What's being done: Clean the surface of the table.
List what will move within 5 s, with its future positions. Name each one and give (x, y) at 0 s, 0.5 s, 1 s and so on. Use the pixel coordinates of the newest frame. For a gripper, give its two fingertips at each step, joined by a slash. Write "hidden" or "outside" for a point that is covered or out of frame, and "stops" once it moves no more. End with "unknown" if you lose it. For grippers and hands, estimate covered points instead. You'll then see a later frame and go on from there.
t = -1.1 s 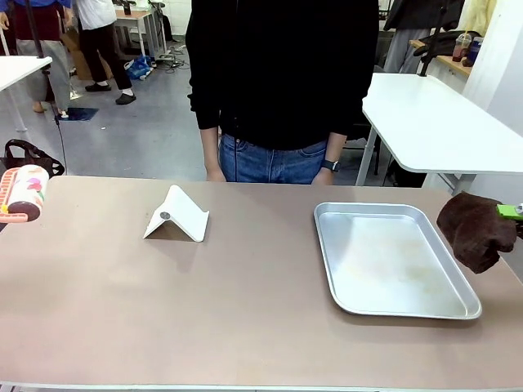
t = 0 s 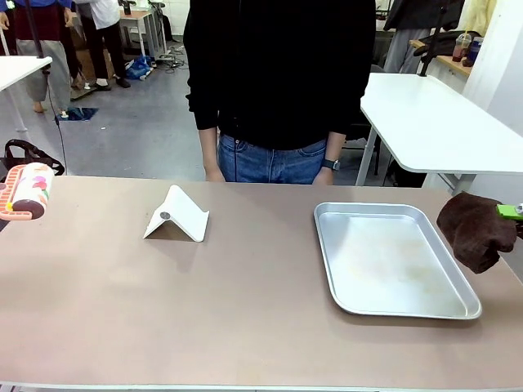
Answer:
pink lint roller with black handle: (11, 189) (43, 176) (84, 164) (152, 159) (172, 171) (173, 181) (175, 188) (176, 193) (180, 195) (182, 200) (184, 204)
dark brown cloth: (476, 230) (469, 206) (446, 176) (362, 138) (300, 179) (299, 210) (297, 222) (294, 222) (289, 225) (286, 225) (284, 225)
robot's left gripper: outside outside (40, 144)/(39, 155) (128, 136)/(122, 144) (154, 153)/(147, 158) (156, 168)/(149, 174) (154, 168)/(147, 173) (161, 171)/(153, 175) (169, 173)/(161, 176) (172, 179)/(164, 182) (175, 184)/(167, 187)
robot's right gripper: (497, 216)/(500, 212) (496, 215)/(499, 212) (467, 147)/(469, 143) (369, 116)/(369, 112) (302, 169)/(301, 166) (302, 206)/(301, 204) (302, 208)/(301, 206) (295, 205)/(293, 203) (291, 208)/(288, 207) (287, 207)/(285, 206) (285, 209)/(283, 208)

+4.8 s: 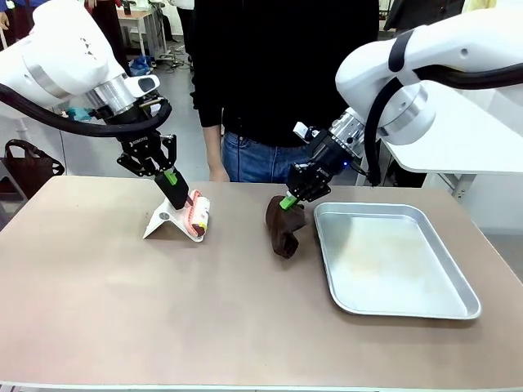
dark brown cloth: (284, 225) (284, 225) (284, 233) (291, 234) (300, 238) stops
robot's left gripper: (173, 183)/(165, 185) (176, 184)/(167, 187) (179, 184)/(161, 191) (172, 174)/(139, 186) (161, 172)/(125, 185) (137, 169)/(103, 188) (109, 188)/(86, 218) (78, 176)/(73, 210) (77, 171)/(75, 204) stops
robot's right gripper: (286, 209)/(283, 207) (285, 208)/(282, 207) (288, 213)/(278, 208) (301, 216)/(280, 205) (329, 218)/(297, 206) (335, 214)/(304, 199) (341, 232)/(325, 209) (344, 227)/(352, 200) (350, 221)/(363, 193) stops

